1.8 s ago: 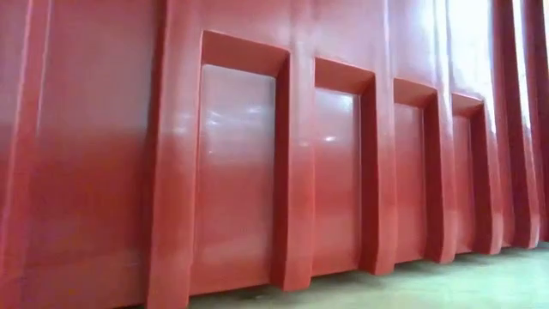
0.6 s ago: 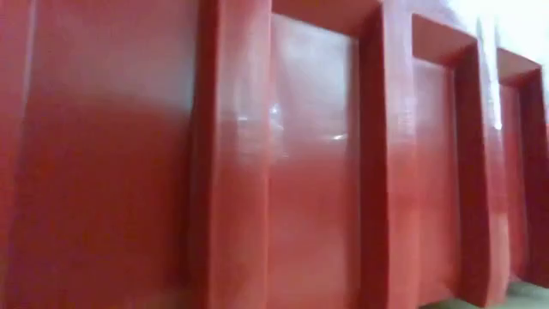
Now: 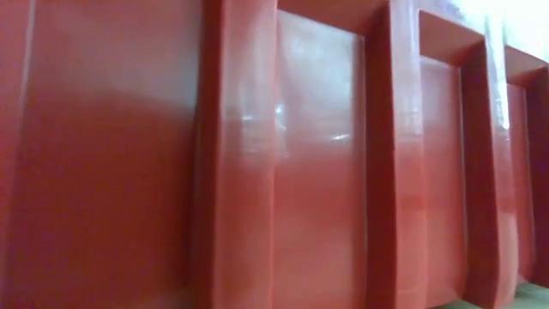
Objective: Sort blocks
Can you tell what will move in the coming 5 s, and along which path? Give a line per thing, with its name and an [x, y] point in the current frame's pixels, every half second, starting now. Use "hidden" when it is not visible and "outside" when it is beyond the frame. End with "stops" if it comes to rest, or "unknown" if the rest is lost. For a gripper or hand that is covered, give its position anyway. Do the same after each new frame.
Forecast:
red plastic bin: [278, 153] [286, 154] [281, 154] [274, 154] [271, 154] [270, 154] [276, 154] [275, 154] [278, 154] [269, 154] [262, 154]

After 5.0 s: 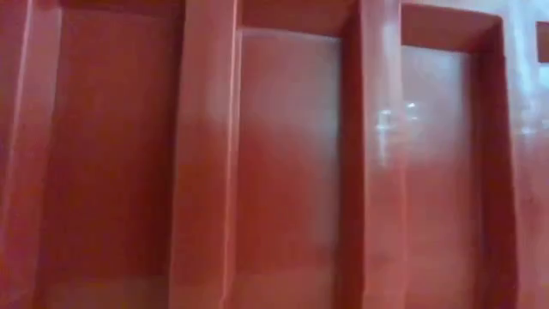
red plastic bin: [262, 154] [266, 154] [274, 154] stops

